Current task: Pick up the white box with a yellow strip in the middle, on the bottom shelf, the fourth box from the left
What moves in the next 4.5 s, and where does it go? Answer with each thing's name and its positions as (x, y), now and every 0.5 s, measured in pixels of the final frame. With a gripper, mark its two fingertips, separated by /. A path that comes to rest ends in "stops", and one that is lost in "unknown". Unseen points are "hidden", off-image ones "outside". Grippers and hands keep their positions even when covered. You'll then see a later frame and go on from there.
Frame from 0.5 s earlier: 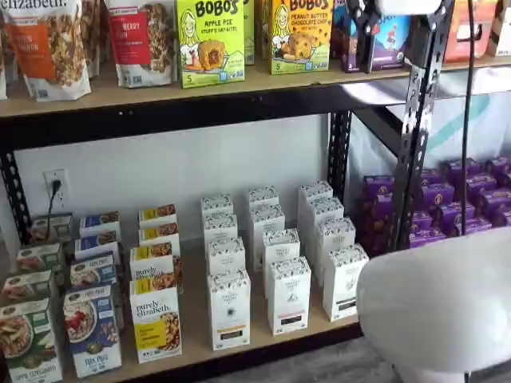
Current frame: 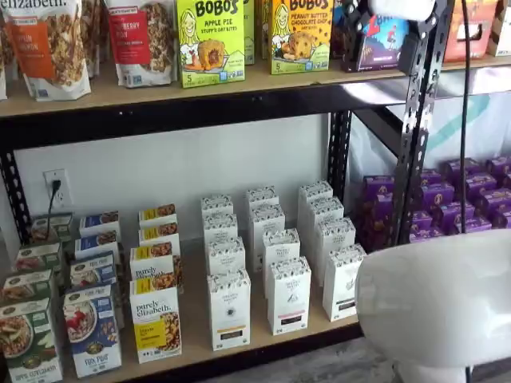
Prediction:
gripper: (354, 63)/(403, 68) (338, 80)/(387, 81) (312, 107)/(358, 105) (289, 146)/(335, 140) (271, 176)/(315, 170) (254, 202)/(295, 194) (240, 222)/(278, 217) (232, 249)/(268, 244) (232, 262)/(265, 256) (228, 264)/(261, 258)

